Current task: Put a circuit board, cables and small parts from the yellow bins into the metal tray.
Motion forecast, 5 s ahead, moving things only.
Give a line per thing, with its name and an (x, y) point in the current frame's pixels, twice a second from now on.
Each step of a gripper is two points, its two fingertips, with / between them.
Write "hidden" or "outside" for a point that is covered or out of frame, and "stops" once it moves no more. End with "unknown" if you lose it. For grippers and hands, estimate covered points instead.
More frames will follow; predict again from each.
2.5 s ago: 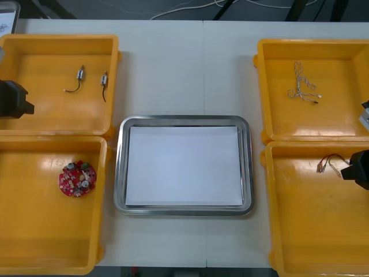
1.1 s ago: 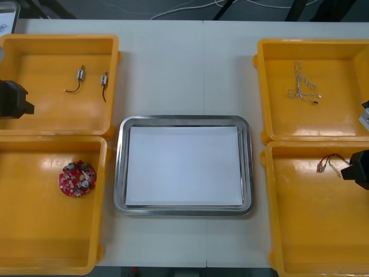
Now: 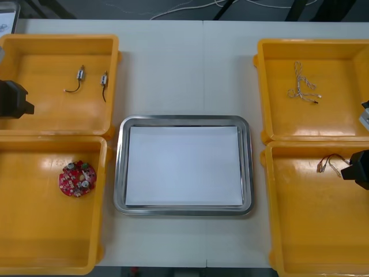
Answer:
robot's left gripper: (32, 110)/(9, 111) (32, 110)/(9, 111) (32, 111)/(10, 112) (40, 125)/(19, 125) (32, 152)/(10, 151) (30, 177)/(7, 176) (48, 177)/(27, 178) (62, 167)/(42, 165) (71, 156)/(52, 155) (73, 160)/(55, 157) (76, 165)/(58, 163)
robot's right gripper: (343, 176)/(365, 172) (343, 176)/(365, 172) (344, 180)/(367, 177) (360, 182)/outside (361, 158)/outside (354, 151)/outside (332, 156)/(352, 162) (326, 166)/(346, 173) (321, 167)/(339, 173) (314, 165)/(332, 170) (314, 162)/(331, 168)

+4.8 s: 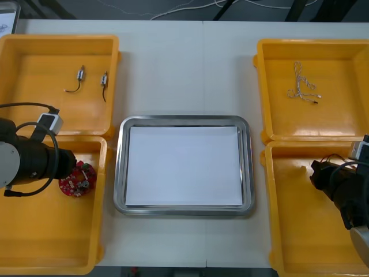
round red circuit board: (77, 179) (77, 179) (77, 179) (77, 179) (77, 179) (77, 179) (77, 178) (76, 178) (74, 178) (67, 186) (55, 197)
multicoloured wire harness: (341, 165) (341, 165) (341, 165) (341, 165) (341, 165) (340, 170) (339, 176) (340, 185) (341, 195) (342, 200) (340, 195)
robot's left gripper: (75, 163)/(56, 160) (78, 165)/(60, 163) (80, 166)/(62, 163) (80, 167)/(62, 163) (81, 165)/(64, 161) (81, 164)/(64, 160) (80, 167)/(64, 164) (75, 168)/(68, 167) (72, 169)/(68, 168) (64, 175)/(60, 174) (52, 187)/(48, 185)
robot's right gripper: (314, 163)/(331, 169) (313, 161)/(330, 167) (312, 161)/(326, 165) (320, 162)/(320, 162) (323, 161)/(324, 161) (326, 164)/(326, 164) (329, 176)/(330, 176) (339, 195)/(340, 195) (336, 209)/(337, 209) (322, 209)/(345, 215) (321, 208)/(344, 214)

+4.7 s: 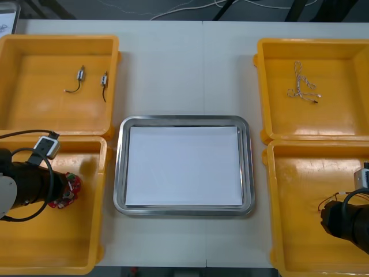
round red circuit board: (62, 190) (50, 201) (44, 205) (38, 209) stops
multicoloured wire harness: (343, 201) (338, 191) stops
robot's left gripper: (60, 180)/(56, 179) (48, 191)/(43, 189) (36, 201)/(30, 200) (40, 205)/(23, 200) (29, 200)/(11, 194) (32, 185)/(14, 178) (32, 189)/(19, 175) (43, 200)/(33, 187) (40, 201)/(31, 189) (45, 199)/(36, 187) (45, 198)/(38, 188)
robot's right gripper: (323, 214)/(346, 221) (322, 207)/(345, 213) (336, 201)/(360, 214) (332, 174)/(350, 191) (336, 164)/(347, 184) (339, 163)/(346, 183) (333, 158)/(335, 178) (332, 170)/(334, 190) (331, 173)/(333, 192) (328, 174)/(329, 193) (326, 174)/(326, 193)

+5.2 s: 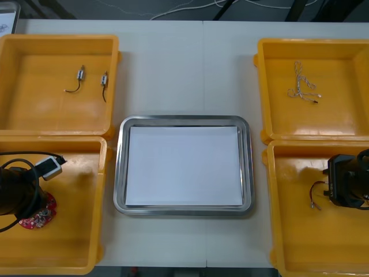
round red circuit board: (37, 209) (35, 207) (25, 205) (15, 199) (19, 187) (34, 180) (56, 173) (78, 176) (99, 181) (116, 183) (129, 185)
multicoloured wire harness: (338, 191) (338, 191) (338, 191) (339, 192) (345, 180) (357, 165) (358, 172) (349, 172) (339, 169) (331, 164) (325, 153)
robot's left gripper: (44, 197)/(39, 190) (42, 194)/(40, 192) (32, 193)/(30, 191) (20, 182)/(18, 180) (22, 171)/(19, 169) (34, 163)/(32, 161) (56, 158)/(53, 158) (76, 156)/(73, 155) (99, 159)/(96, 158) (112, 168)/(109, 167) (125, 167)/(122, 166)
robot's right gripper: (325, 175)/(325, 193) (322, 175)/(323, 193) (322, 184)/(322, 185) (325, 190)/(325, 191) (336, 176)/(336, 176) (352, 161)/(353, 161) (355, 172)/(355, 172) (343, 178)/(344, 179) (336, 181)/(337, 181) (329, 174)/(329, 173) (321, 159)/(321, 158)

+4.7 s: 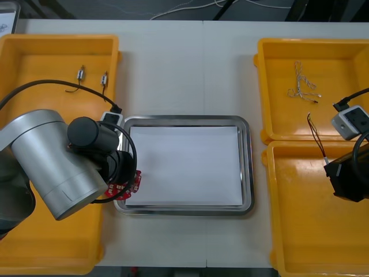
round red circuit board: (121, 182) (134, 186) (144, 188) (144, 188) (144, 184) (144, 182) stops
multicoloured wire harness: (329, 162) (322, 147) (322, 147) (322, 147) (324, 147) (324, 148) (301, 149) (270, 155) (245, 170) (229, 183) (211, 186)
robot's left gripper: (117, 166)/(113, 165) (129, 170)/(126, 170) (140, 172)/(137, 171) (140, 172)/(137, 171) (141, 168)/(139, 168) (147, 168)/(134, 165) (152, 166)/(133, 161) (141, 158)/(121, 154) (115, 133)/(93, 134) (75, 121)/(52, 119) (53, 125)/(30, 123)
robot's right gripper: (327, 170)/(327, 170) (320, 156)/(321, 155) (320, 156)/(321, 156) (321, 156)/(321, 156) (324, 156)/(324, 155) (323, 156)/(324, 156) (300, 158)/(301, 158) (270, 162)/(271, 162) (256, 175)/(256, 174) (240, 185)/(240, 184) (219, 189)/(219, 189)

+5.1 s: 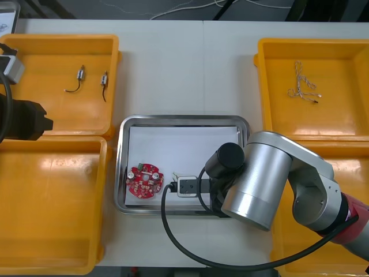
robot's left gripper: (51, 125)/(28, 124) (48, 124)/(26, 125) (63, 103)/(42, 102) (70, 87)/(51, 88) (83, 75)/(65, 76) (84, 70)/(67, 71) (86, 74)/(69, 73) (88, 77)/(77, 77) (87, 77)/(82, 77) (90, 79)/(84, 79) (80, 82)/(74, 81)
robot's right gripper: (216, 191)/(216, 190) (216, 202)/(215, 182) (221, 197)/(220, 176) (228, 181)/(230, 160) (256, 145)/(264, 126) (298, 123)/(312, 108) (327, 117)/(346, 106) (337, 119)/(357, 111) (338, 113)/(358, 106) (328, 100)/(348, 94) (320, 86)/(339, 83)

